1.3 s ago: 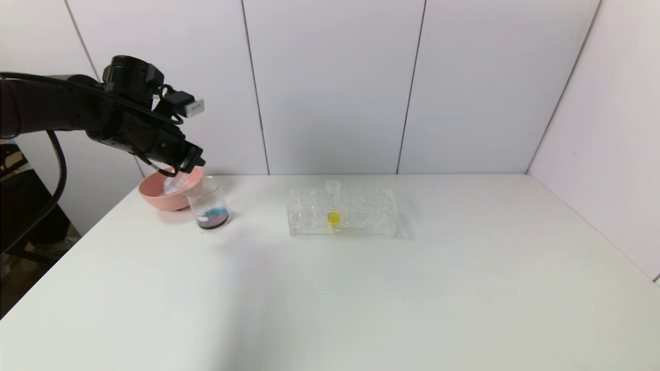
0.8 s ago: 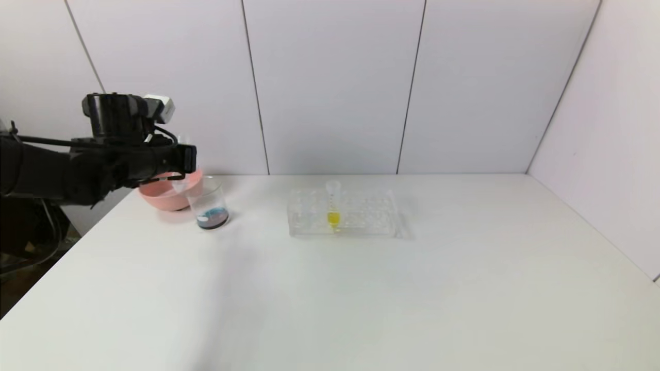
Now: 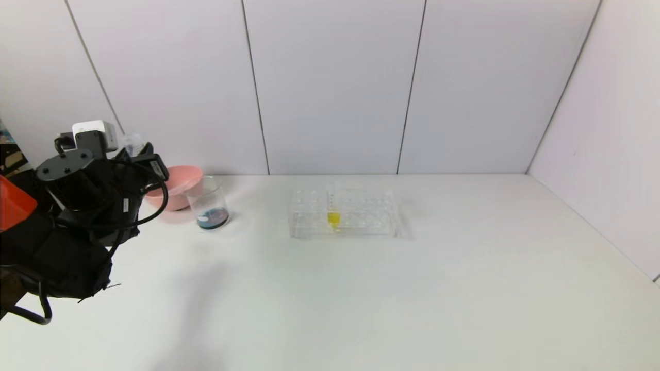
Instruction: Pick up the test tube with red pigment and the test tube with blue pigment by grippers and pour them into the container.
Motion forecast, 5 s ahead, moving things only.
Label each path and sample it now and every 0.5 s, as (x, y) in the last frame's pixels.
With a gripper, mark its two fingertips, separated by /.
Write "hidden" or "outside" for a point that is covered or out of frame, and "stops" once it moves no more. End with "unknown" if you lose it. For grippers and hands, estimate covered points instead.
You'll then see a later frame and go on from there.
clear plastic test tube: (138, 173) (135, 152) hidden (158, 175) (167, 190) stops
robot's left gripper: (133, 149)/(146, 147) (125, 127)/(136, 125) (135, 132)/(146, 130) (134, 138)/(152, 134) (122, 139)/(165, 129) (137, 141)/(181, 136) (137, 153)/(185, 152) (47, 154)/(118, 162) outside outside outside

